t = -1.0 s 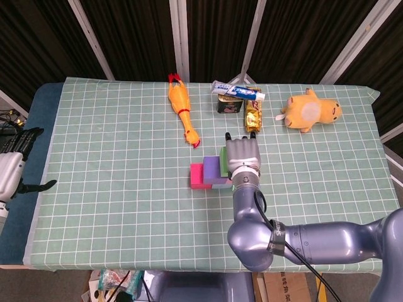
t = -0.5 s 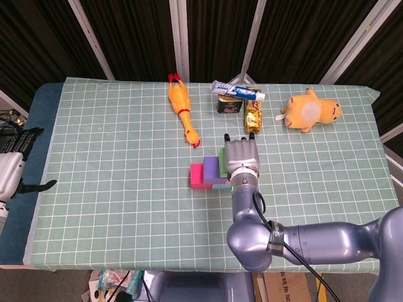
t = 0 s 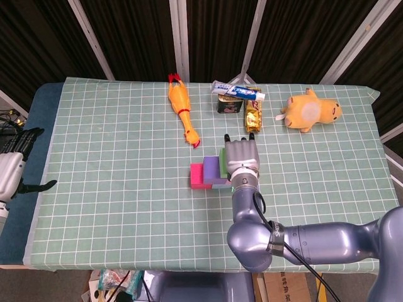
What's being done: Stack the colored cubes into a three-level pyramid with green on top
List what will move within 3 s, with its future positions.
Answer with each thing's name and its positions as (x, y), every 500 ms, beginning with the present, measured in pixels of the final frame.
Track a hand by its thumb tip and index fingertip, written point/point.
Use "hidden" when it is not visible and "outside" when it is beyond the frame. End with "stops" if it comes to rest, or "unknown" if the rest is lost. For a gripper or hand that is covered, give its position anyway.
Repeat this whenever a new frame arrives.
left robot hand: (56, 182)/(43, 130) (55, 182)/(42, 130) (55, 181)/(42, 130) (53, 180)/(39, 129) (51, 179)/(36, 128) (46, 186)/(27, 136) (25, 209)/(10, 172)
right robot hand: (236, 176)/(227, 135) (235, 177)/(225, 135) (232, 178)/(223, 136) (237, 175)/(228, 131) (247, 171)/(239, 125) (292, 177)/(298, 132) (328, 207)/(340, 167)

